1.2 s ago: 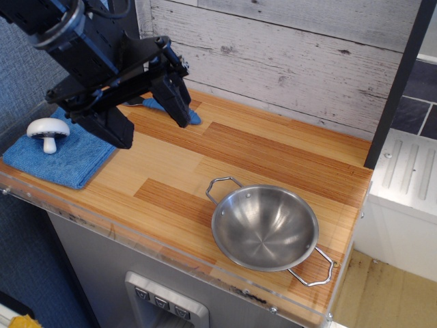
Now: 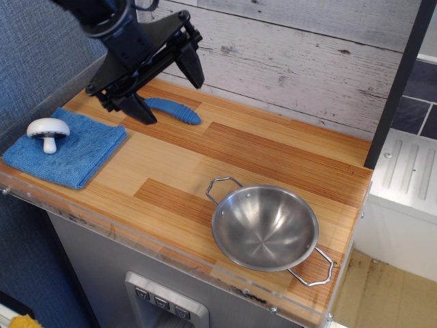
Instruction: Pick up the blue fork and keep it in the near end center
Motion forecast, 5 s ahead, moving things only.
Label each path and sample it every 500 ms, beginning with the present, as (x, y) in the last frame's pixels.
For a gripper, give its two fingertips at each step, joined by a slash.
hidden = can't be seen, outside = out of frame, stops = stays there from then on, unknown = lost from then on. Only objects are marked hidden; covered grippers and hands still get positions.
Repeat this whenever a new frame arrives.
blue-handled fork: (159, 107) (159, 107) (159, 107) (159, 107) (159, 107) (158, 108) (156, 110) (154, 102) (151, 77) (154, 77) (154, 100)
black robot gripper: (152, 123)/(200, 87) (133, 102)/(173, 70) (114, 81)/(147, 54) (147, 110)/(176, 84) (156, 123)/(183, 97) (158, 124)/(178, 104) (157, 121)/(171, 108) (153, 114)/(169, 101) (145, 90)/(167, 80) (139, 88)/(169, 85) (137, 108)/(163, 114)

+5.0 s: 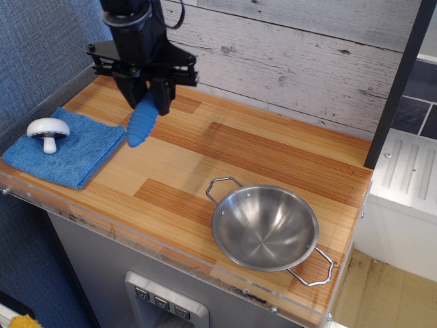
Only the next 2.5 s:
blue-handled fork: (154, 100) (153, 128) (154, 159) (157, 173) stops
black robot gripper: (137, 108)/(163, 114) (135, 131)/(159, 139) (139, 163)/(160, 172) (141, 176)/(166, 186) (131, 179)/(169, 193) (128, 159)/(169, 174)

